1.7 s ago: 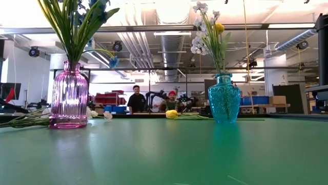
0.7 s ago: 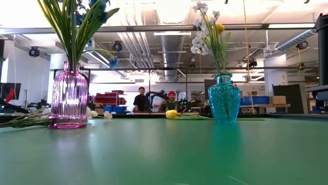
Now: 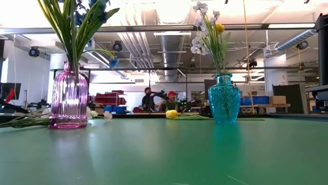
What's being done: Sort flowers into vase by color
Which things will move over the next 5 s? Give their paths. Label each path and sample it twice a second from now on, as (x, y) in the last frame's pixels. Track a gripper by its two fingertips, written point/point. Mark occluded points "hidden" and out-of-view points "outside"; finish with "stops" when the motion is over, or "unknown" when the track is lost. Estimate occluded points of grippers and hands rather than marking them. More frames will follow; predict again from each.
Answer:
red flower with long stem: (72, 20) (72, 16) (71, 13) (73, 10) (71, 10) (70, 12) stops

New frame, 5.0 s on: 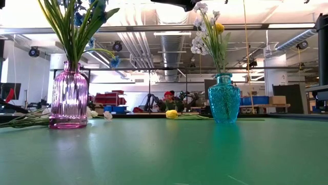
red flower with long stem: (72, 14) (72, 14) (72, 14) (72, 14) (73, 14) (74, 14) (82, 12) (90, 9) (97, 6) (103, 6) (106, 6)

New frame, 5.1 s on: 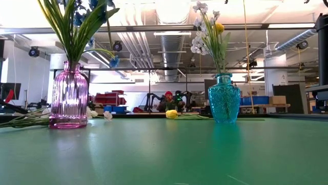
red flower with long stem: (106, 6) (108, 6) (106, 6) (111, 5) (127, 6) (132, 6) (113, 6) (97, 6) stops
robot's left gripper: outside outside outside outside outside outside (63, 9)/outside (47, 38)/(47, 27) (34, 45)/(28, 38) (1, 38)/outside (20, 32)/(14, 30)

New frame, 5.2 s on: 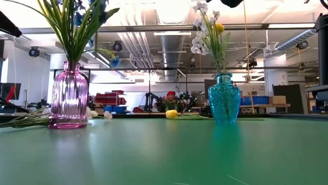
pink glass vase: (69, 97) (69, 97) (69, 97) (69, 97) (69, 97) (69, 97) (69, 97) (69, 97) (70, 97) (71, 97) (81, 98)
blue flower bunch: (77, 36) (77, 36) (77, 36) (77, 36) (77, 36) (77, 36) (77, 36) (77, 36) (77, 36) (78, 37) (85, 39)
red flower with long stem: (98, 8) (98, 8) (96, 7) (96, 6) (91, 5) (80, 6) (75, 8) (74, 12) (74, 17) (76, 21) (84, 26)
robot's left gripper: (20, 33)/(17, 30) (25, 49)/(30, 47) (45, 63)/(52, 61) (51, 82)/(64, 86) (62, 81)/(77, 85) (63, 82)/(79, 85) (65, 82)/(79, 86) (65, 84)/(79, 88) stops
robot's right gripper: outside outside outside outside outside outside outside outside outside outside (90, 4)/(90, 4)

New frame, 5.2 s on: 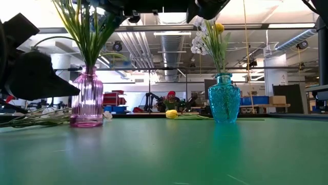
red flower with long stem: (88, 29) (89, 31) (89, 32) (88, 31) (86, 31) (87, 32) (91, 37) (93, 42) (96, 46) (100, 47) (105, 49)
robot's left gripper: (66, 88)/(80, 91) (66, 89)/(80, 93) (66, 90)/(80, 94) (65, 90)/(79, 94) (65, 91)/(79, 95) (64, 92)/(78, 96) (64, 92)/(78, 96) (61, 88)/(77, 92) (44, 86)/(63, 89) (21, 81)/(40, 81) (1, 92)/(12, 89)
robot's right gripper: outside (86, 6)/(86, 6) (85, 6)/(87, 7) outside/(90, 5) (78, 0)/(84, 4) (82, 6)/(82, 6) (85, 14)/(85, 14) (84, 16)/(86, 17) (85, 16)/(93, 22) (95, 20)/(104, 27) (104, 10)/(111, 20)

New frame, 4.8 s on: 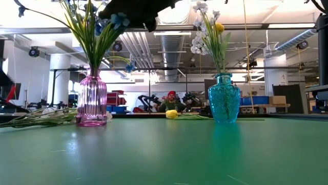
red flower with long stem: (103, 48) (106, 50) (108, 50) (108, 50) (110, 50) stops
white flower bunch: (50, 118) (50, 118) (50, 118) (49, 118) (45, 117) (41, 115) (38, 115) (38, 116) stops
robot's left gripper: outside/(13, 83) (13, 105)/(27, 109) (5, 120)/(23, 128) (6, 126)/(18, 131) outside/(0, 125) outside outside outside outside outside outside
robot's right gripper: (102, 16)/(110, 24) outside/(111, 6) outside outside outside outside outside outside outside outside outside

